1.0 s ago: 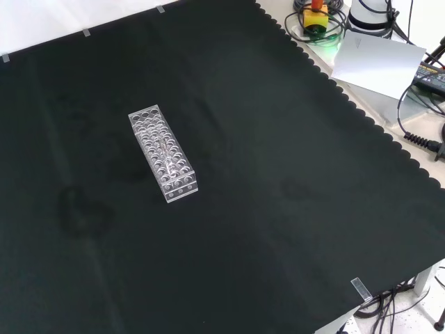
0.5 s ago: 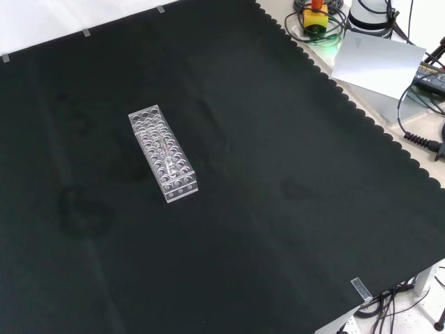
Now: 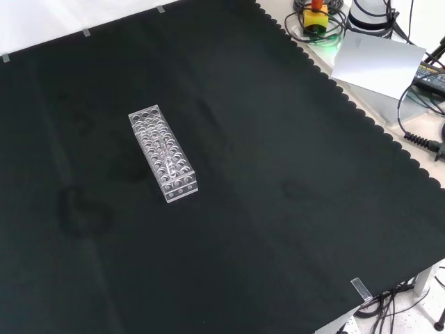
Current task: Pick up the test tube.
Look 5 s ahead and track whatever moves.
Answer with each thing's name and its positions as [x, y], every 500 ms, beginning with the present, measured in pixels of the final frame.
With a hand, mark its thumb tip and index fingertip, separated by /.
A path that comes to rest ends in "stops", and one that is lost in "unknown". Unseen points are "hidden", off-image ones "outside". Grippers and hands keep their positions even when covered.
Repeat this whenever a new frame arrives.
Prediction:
white five-fingered robot hand: outside [227, 1]/[161, 0] [208, 37]/[143, 29] [198, 63]/[136, 58] [191, 94]/[135, 94] [186, 114]/[135, 116] [188, 130]/[143, 135] [192, 137]/[147, 144] [193, 139]/[148, 147] [193, 143]/[149, 150] [188, 146]/[150, 152]

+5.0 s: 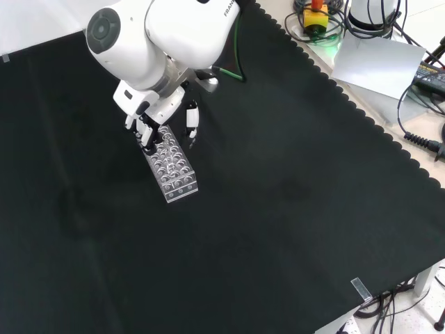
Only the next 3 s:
clear glass test tube: [167, 156] [169, 156] [171, 156] [171, 155] [163, 140] [154, 125] [147, 113]
white five-fingered robot hand: [188, 146]/[150, 152] [185, 146]/[155, 151] [178, 145]/[162, 147] [177, 145]/[162, 145] [169, 128]/[155, 127] [161, 111]/[148, 109] [155, 98]/[142, 95]

